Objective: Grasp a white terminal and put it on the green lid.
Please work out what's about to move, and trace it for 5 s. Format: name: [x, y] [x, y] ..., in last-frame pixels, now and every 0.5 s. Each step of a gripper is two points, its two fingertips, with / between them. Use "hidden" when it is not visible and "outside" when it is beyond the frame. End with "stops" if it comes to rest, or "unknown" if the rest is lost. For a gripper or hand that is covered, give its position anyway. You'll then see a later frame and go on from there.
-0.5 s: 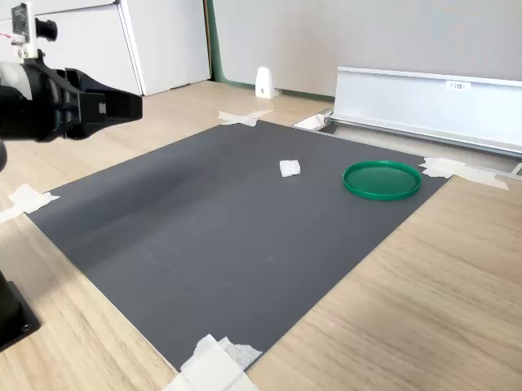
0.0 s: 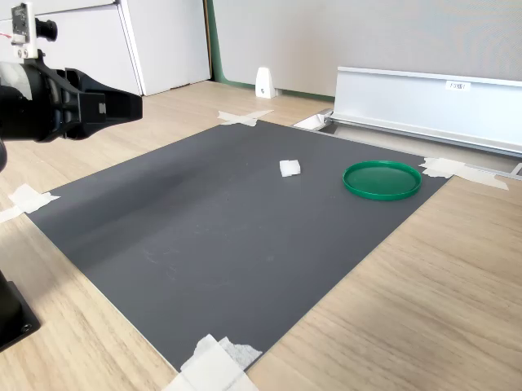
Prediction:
small white terminal block: [290, 168] [290, 168] [290, 168] [290, 168] [290, 168] [290, 168] [290, 168] [290, 168] [290, 161] [290, 154] [321, 85]
black two-finger gripper: [141, 108]/[139, 106] [157, 80]/[158, 77] [172, 52]/[177, 49] [204, 36]/[213, 33] [209, 31]/[231, 27] [231, 79]/[291, 68] [246, 126]/[301, 115] [261, 173]/[312, 162] [268, 168]/[308, 159] [276, 162]/[304, 157] [308, 95]/[334, 90]

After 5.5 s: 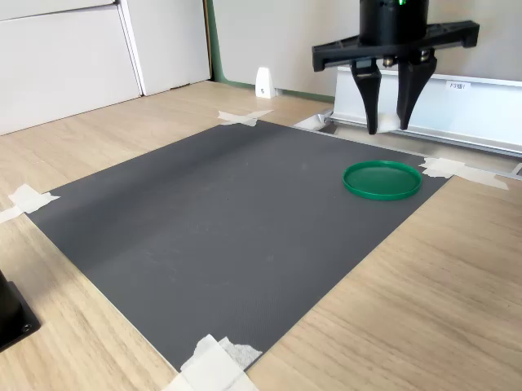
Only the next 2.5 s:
small white terminal block: [387, 122] [386, 167] [383, 176] stops
black two-finger gripper: [373, 134]/[404, 129] [371, 177]/[400, 175] [363, 174]/[404, 171] [354, 154]/[412, 149] outside [188, 8]/[193, 5]

